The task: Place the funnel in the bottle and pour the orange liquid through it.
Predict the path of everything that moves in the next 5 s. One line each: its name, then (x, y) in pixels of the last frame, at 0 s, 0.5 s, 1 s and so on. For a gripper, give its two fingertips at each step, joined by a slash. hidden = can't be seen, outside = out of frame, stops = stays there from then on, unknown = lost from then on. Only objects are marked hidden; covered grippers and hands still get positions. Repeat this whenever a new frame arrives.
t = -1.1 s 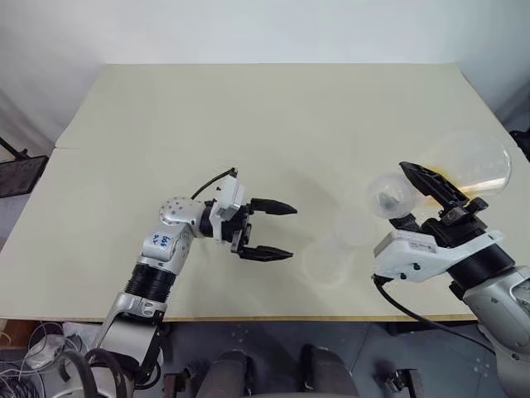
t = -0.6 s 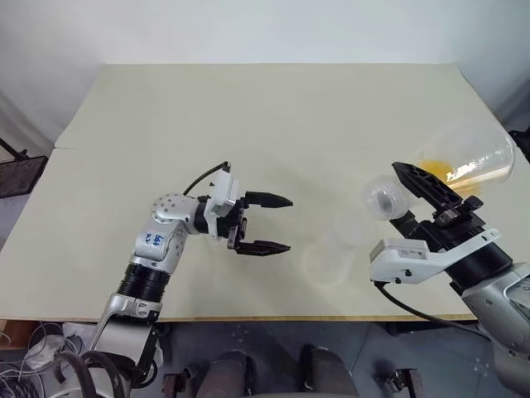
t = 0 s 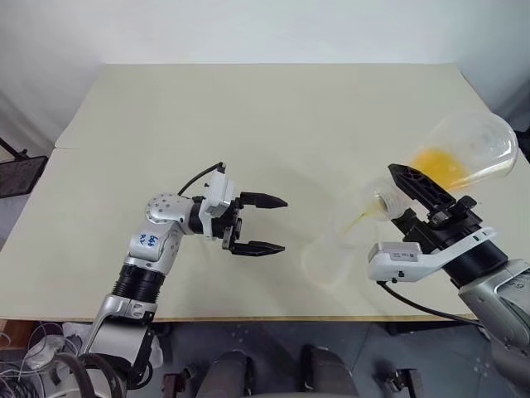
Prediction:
large clear conical flask: (453, 161) (449, 166) (451, 163) (452, 163) (449, 163) (448, 161) (448, 158) (447, 156) (444, 156) (445, 154) (466, 157)
right gripper: (388, 165)/(378, 195) (384, 173)/(375, 203) (383, 173)/(376, 202) (382, 174)/(376, 202) (379, 175)/(374, 203) (378, 176)/(373, 203) (377, 177)/(373, 204) (374, 178)/(371, 205) (371, 179)/(369, 206) (372, 177)/(370, 204) (428, 147)/(418, 174)

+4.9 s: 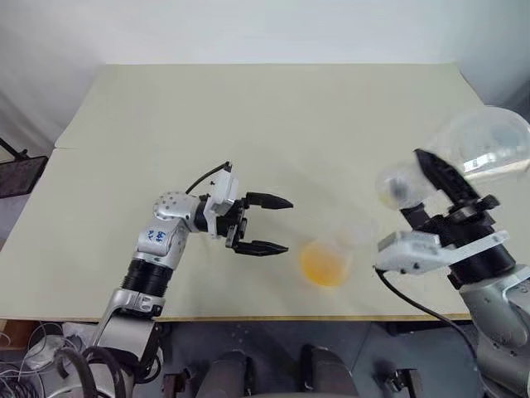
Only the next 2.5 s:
large clear conical flask: (463, 153) (478, 172) (479, 197) (482, 204) (482, 210) (482, 210)
left gripper: (293, 206)/(289, 249) (293, 206)/(288, 249) (288, 212)/(285, 256) (287, 214)/(285, 257) (287, 215)/(286, 257) (258, 215)/(261, 252)
right gripper: (415, 149)/(393, 182) (483, 137)/(520, 143) (500, 162)/(528, 167) (504, 157)/(528, 169) (507, 148)/(528, 169) (453, 226)/(431, 262)

